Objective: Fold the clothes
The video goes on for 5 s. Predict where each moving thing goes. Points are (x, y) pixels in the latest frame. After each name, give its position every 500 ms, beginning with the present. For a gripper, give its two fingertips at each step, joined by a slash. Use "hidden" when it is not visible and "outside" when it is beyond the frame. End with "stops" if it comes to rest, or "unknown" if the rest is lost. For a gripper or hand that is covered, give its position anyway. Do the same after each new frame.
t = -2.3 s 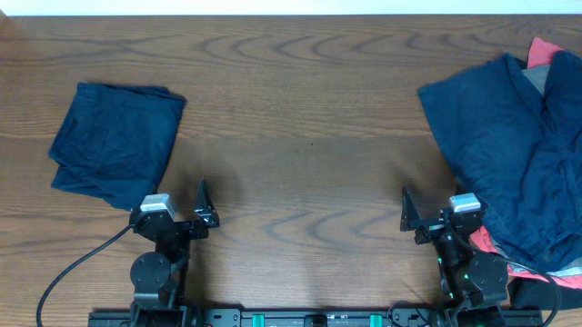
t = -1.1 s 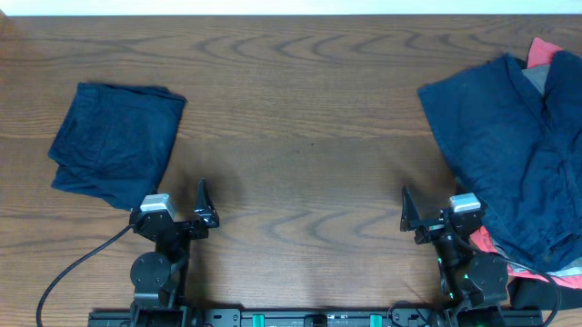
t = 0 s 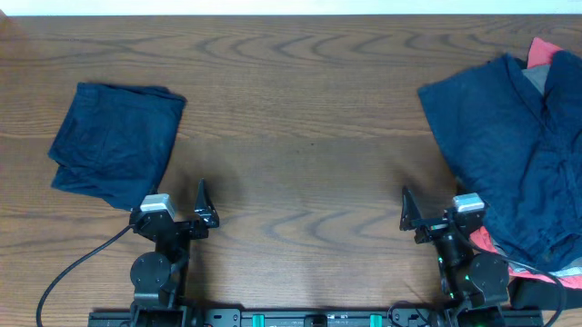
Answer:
navy blue shorts: (520, 156) (520, 156) (520, 156) (520, 156) (521, 156) (521, 155) (523, 152) (487, 150) (443, 146) (409, 142) (409, 142)
grey garment: (550, 173) (550, 173) (550, 173) (550, 173) (550, 173) (550, 173) (550, 173) (532, 171) (517, 172) (507, 173) (507, 173)
coral red garment: (532, 177) (532, 177) (532, 177) (532, 177) (532, 177) (532, 177) (532, 177) (512, 174) (493, 172) (478, 170) (478, 170)
black garment: (537, 186) (537, 186) (537, 186) (537, 186) (537, 186) (537, 186) (537, 186) (511, 185) (490, 184) (475, 183) (475, 183)
robot's left gripper: (157, 187)/(203, 182) (168, 201)/(212, 196) (167, 200)/(212, 192) (184, 201)/(227, 195) (185, 201)/(227, 195) (185, 201)/(227, 195) (185, 201)/(227, 195) (185, 197)/(227, 191) (184, 196)/(227, 191) (185, 197)/(227, 189) (229, 199)/(264, 185)
robot's right gripper: (405, 187)/(453, 178) (408, 187)/(454, 184) (410, 170)/(456, 170) (414, 158)/(456, 157) (439, 158)/(466, 158) (458, 160)/(458, 160) (468, 135)/(468, 135) (385, 132)/(385, 132) (304, 94)/(305, 94) (346, 118)/(389, 119) (449, 158)/(493, 178)

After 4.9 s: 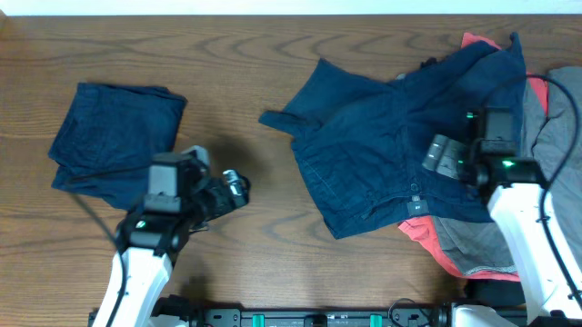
navy blue shorts: (409, 142) (409, 142) (408, 143) (388, 146) (316, 154) (304, 153) stops
grey garment: (507, 173) (507, 173) (507, 173) (505, 173) (496, 173) (495, 173) (505, 173) (516, 174) (531, 186) (534, 191) (541, 196)
coral red garment: (478, 170) (478, 170) (478, 170) (477, 170) (470, 173) (470, 173) (481, 177) (492, 181) (511, 192) stops
black garment: (475, 183) (475, 183) (475, 183) (473, 184) (466, 186) (466, 186) (479, 187) (493, 189) (513, 196) stops
robot's left gripper: (216, 197)/(251, 183) (283, 211)/(317, 197) (338, 223)/(358, 218) (312, 234)/(313, 234) (188, 182)/(189, 181) (195, 228)/(215, 205) (246, 204)/(271, 193) (260, 228)/(286, 218) stops
robot's right gripper: (437, 153)/(482, 171) (459, 165)/(503, 188) (458, 167)/(502, 190) (458, 169)/(502, 192) (454, 171)/(491, 188) (438, 195)/(438, 195) (431, 180)/(431, 180) (511, 178)/(511, 178) (548, 185)/(551, 190) (481, 138)/(481, 138) (482, 142)/(485, 143)

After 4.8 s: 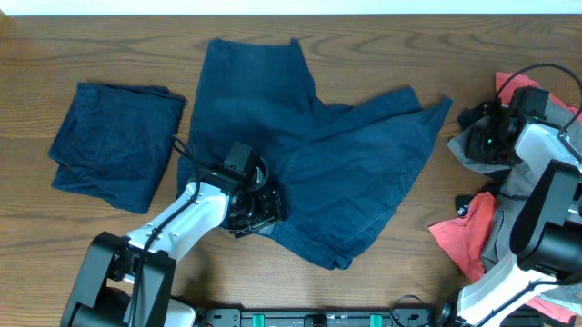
navy blue shorts: (306, 153) (306, 153) (306, 153) (306, 153) (306, 153) (306, 153) (306, 153) (306, 153) (346, 162) stops
grey garment: (537, 194) (548, 198) stops
coral red garment: (513, 193) (517, 197) (526, 205) stops
black garment: (514, 196) (520, 197) (528, 198) stops
robot's left gripper: (261, 228)/(287, 219) (261, 228)/(287, 219) (260, 228)/(286, 218) (241, 221)/(242, 220) (232, 229)/(251, 219) (226, 234)/(249, 222) (223, 235)/(249, 220) (222, 234)/(248, 220) (219, 190)/(243, 176) (219, 202)/(242, 186) (213, 186)/(237, 171)
robot's right gripper: (474, 151)/(475, 151) (526, 155)/(535, 159) (533, 125)/(546, 136) (476, 117)/(496, 128) (431, 117)/(447, 122) (471, 148)/(471, 148) (453, 117)/(473, 128) (433, 130)/(433, 130) (492, 162)/(492, 162) (491, 185)/(491, 185) (490, 188)/(490, 188)

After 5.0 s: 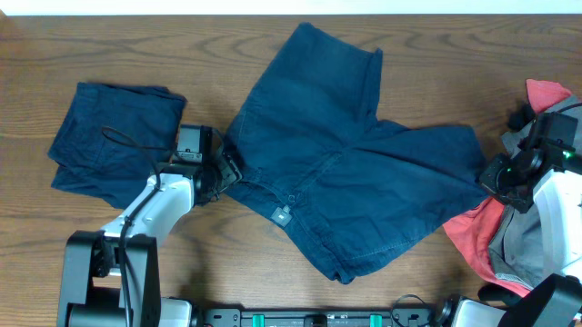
navy blue shorts: (347, 163) (338, 149) (329, 135) (325, 134) (325, 134) (325, 135) (326, 137) (322, 148) (316, 163) (316, 152) (309, 144)
robot's left gripper: (213, 186)/(237, 171) (225, 156)/(226, 156) (182, 98)/(199, 86) (214, 198)/(251, 177) (263, 233)/(303, 218) (290, 247)/(323, 220) (302, 240)/(311, 231) (280, 255)/(281, 254) (263, 257)/(264, 257) (234, 215)/(235, 214) (210, 175)/(211, 175)
robot's right gripper: (490, 188)/(490, 188) (491, 187)/(491, 187) (466, 173)/(466, 173) (462, 171)/(462, 171) (464, 170)/(464, 170) (466, 173)/(466, 173) (467, 174)/(467, 174) (468, 190)/(468, 190) (472, 171)/(472, 171) (426, 103)/(426, 103) (384, 69)/(384, 69)

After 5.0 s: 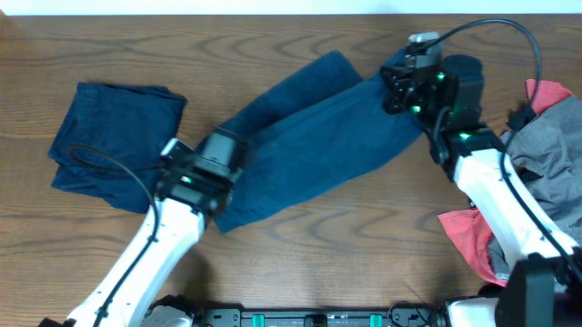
navy blue shorts: (309, 144) (293, 138) (291, 139) (291, 139) (291, 139) (308, 147) (326, 153) (326, 153) (336, 153) (319, 159) (296, 162)
robot's left gripper: (210, 175)/(211, 175) (198, 169)/(199, 168) (169, 176)/(188, 141) (183, 180)/(206, 146) (203, 158)/(230, 136) (209, 160)/(235, 137) (189, 177)/(225, 154) (205, 183)/(238, 163) (238, 178)/(239, 178) (230, 164)/(231, 164) (229, 148)/(230, 147)
robot's right gripper: (384, 69)/(384, 69) (348, 53)/(348, 53) (342, 73)/(378, 68) (362, 92)/(382, 90) (364, 116)/(379, 116) (396, 144)/(406, 145) (419, 131)/(446, 137) (415, 131)/(444, 137) (412, 132)/(421, 133) (350, 145)/(350, 145) (276, 194)/(276, 194)

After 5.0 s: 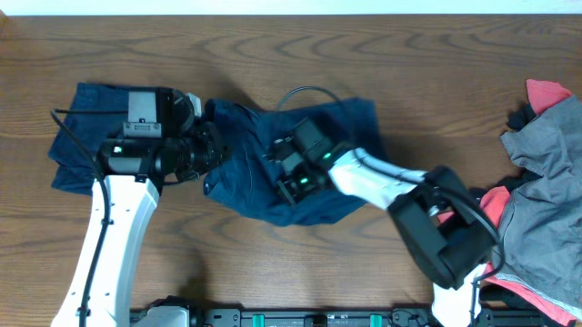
navy blue shorts: (296, 162) (296, 166) (301, 165) (306, 165) (317, 165) (322, 164) (324, 165) (330, 168) (338, 170) stops
robot's left gripper: (229, 148)/(230, 147) (231, 143)/(232, 143) (231, 142)/(232, 142) (238, 138)/(239, 137) (287, 130)/(288, 129) (342, 136)/(343, 136) (342, 141)/(352, 137) (313, 134)/(328, 128) (279, 134)/(296, 127) (288, 176)/(305, 170) (277, 227)/(287, 224)
robot's right gripper: (276, 194)/(276, 194) (283, 194)/(285, 193) (382, 163)/(382, 163) (380, 183)/(381, 183) (376, 185)/(376, 185) (372, 187)/(372, 187) (369, 188)/(372, 187) (401, 187)/(407, 187) (378, 174)/(381, 173) (370, 218)/(376, 218) (390, 142)/(403, 143)

